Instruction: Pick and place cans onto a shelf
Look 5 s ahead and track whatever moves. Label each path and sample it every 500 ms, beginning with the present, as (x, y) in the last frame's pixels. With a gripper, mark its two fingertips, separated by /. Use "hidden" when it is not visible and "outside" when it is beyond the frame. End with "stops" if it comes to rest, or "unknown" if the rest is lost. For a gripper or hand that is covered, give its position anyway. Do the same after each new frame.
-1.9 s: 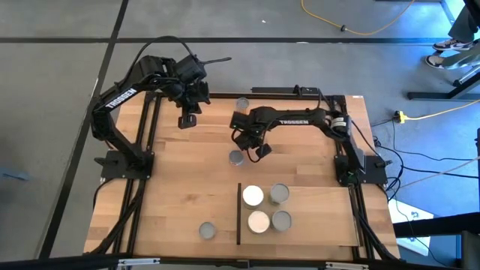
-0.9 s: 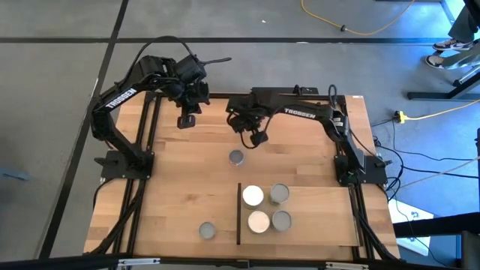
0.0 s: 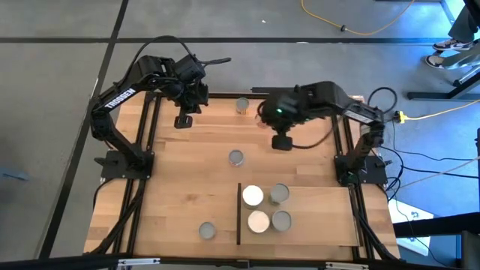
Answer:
red-labeled can: (265, 121) (296, 150) hidden hidden hidden hidden hidden (303, 226) stops
robot's left gripper: (200, 113)/(200, 113) (201, 112)/(201, 112) (203, 103)/(203, 103) (201, 96)/(201, 96) (202, 97)/(202, 97) (202, 97)/(202, 97) (201, 98)/(201, 98) (200, 143)/(200, 143) (206, 150)/(206, 150) (226, 115)/(226, 115) (219, 102)/(220, 103)
robot's right gripper: (269, 125)/(269, 125) (298, 155)/(298, 155) (312, 203)/(312, 203) (299, 227)/(299, 227) (297, 232)/(299, 230) (300, 236)/(301, 233) (300, 218)/(302, 215) (285, 182)/(286, 179) (278, 128)/(281, 125) (279, 103)/(281, 100) (276, 76)/(278, 74)

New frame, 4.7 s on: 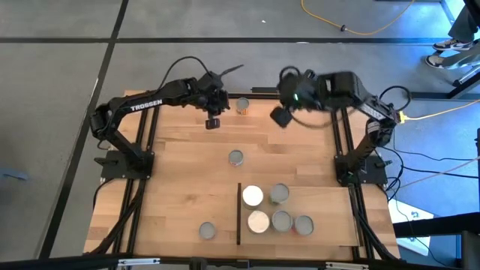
robot's left gripper: (224, 109)/(224, 111) (216, 97)/(216, 99) (210, 91)/(211, 92) (208, 89)/(209, 91) (207, 90)/(208, 92) (200, 83)/(201, 85) (199, 92)/(199, 93) (197, 90)/(197, 92) (199, 89)/(199, 90) stops
robot's right gripper: (280, 97)/(282, 94) (269, 77)/(271, 76) (249, 101)/(250, 100) (236, 109)/(237, 107) (233, 114)/(234, 112) (232, 115)/(233, 113) (225, 117)/(226, 116) (228, 109)/(231, 106) (230, 112)/(232, 109) (234, 115)/(236, 112) (238, 118)/(240, 115)

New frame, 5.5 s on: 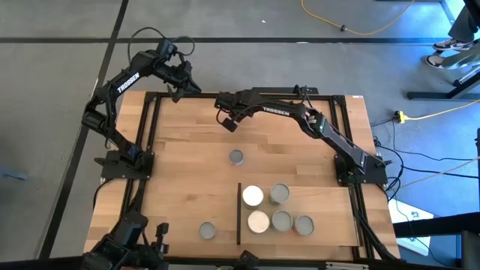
robot's right gripper: (238, 113)/(240, 110) (239, 112)/(241, 108) (239, 111)/(241, 108) (240, 111)/(242, 107) (242, 110)/(242, 109) (239, 110)/(240, 109) (240, 111)/(241, 108) (241, 110)/(242, 107) (238, 116)/(238, 116) (236, 122)/(236, 122) (233, 128)/(234, 126)

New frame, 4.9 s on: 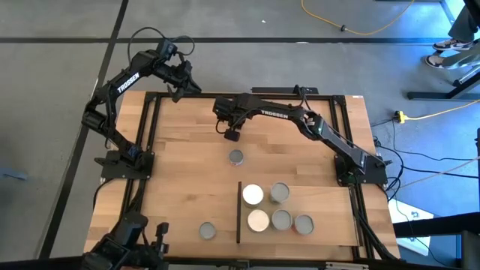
orange-labeled can: hidden hidden hidden hidden hidden hidden (265, 120) (278, 140) hidden (309, 195) (307, 200)
robot's left gripper: (201, 91)/(201, 92) (201, 91)/(201, 92) (201, 91)/(201, 92) (201, 90)/(201, 92) (201, 91)/(201, 92) (209, 100)/(209, 101) (220, 115)/(218, 116) (227, 122)/(226, 124) stops
robot's right gripper: (234, 125)/(235, 123) (233, 128)/(234, 125) (236, 127)/(236, 125) (235, 125)/(235, 125) (245, 117)/(245, 117) (259, 114)/(259, 114) (265, 124)/(265, 124) (283, 150)/(283, 149) (300, 179)/(300, 179) (307, 194)/(307, 194) (302, 199)/(302, 199)

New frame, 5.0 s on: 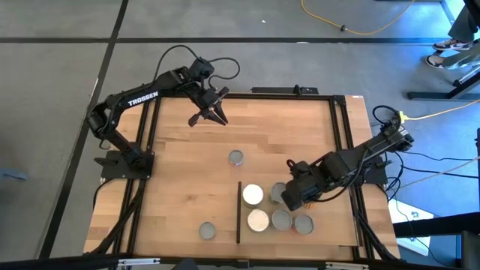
robot's left gripper: (228, 122)/(226, 124) (229, 121)/(227, 122) (229, 120)/(228, 122) (231, 114)/(230, 116) (230, 135)/(228, 136) (208, 164)/(206, 165) (193, 199)/(192, 200) (198, 211)/(198, 213) (191, 227)/(191, 229) (198, 229)/(197, 232) (201, 233)/(199, 235)
robot's right gripper: (302, 199)/(302, 199) (299, 200)/(301, 199) (299, 200)/(301, 199) (298, 184)/(300, 182) (292, 148)/(294, 146) (293, 132)/(294, 129) (290, 134)/(292, 131) (290, 141)/(291, 137) stops

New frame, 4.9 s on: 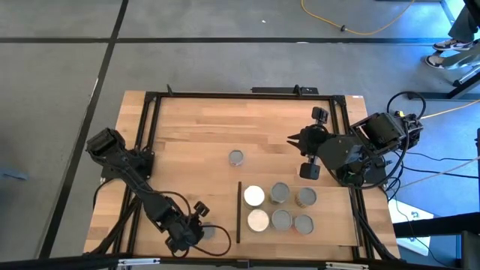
silver-topped can: (207, 230) (207, 230) (207, 230) (207, 230) (207, 230) (208, 230) (207, 227) (202, 202) (203, 162) (215, 131) (229, 134)
robot's left gripper: (201, 231)/(199, 232) (200, 238)/(199, 240) (205, 238)/(203, 240) (203, 240)/(202, 242) (204, 236)/(203, 238) (204, 235)/(203, 237) (204, 234)/(204, 235) (200, 225)/(200, 225) (202, 165)/(202, 165) (217, 121)/(217, 121) (243, 126)/(243, 126)
robot's right gripper: (288, 142)/(288, 138) (288, 142)/(289, 138) (288, 142)/(289, 139) (288, 142)/(289, 139) (288, 142)/(289, 139) (288, 142)/(289, 139) (288, 142)/(289, 139) (288, 142)/(289, 139) (288, 142)/(288, 139) (286, 130)/(288, 127) (286, 115)/(288, 112)

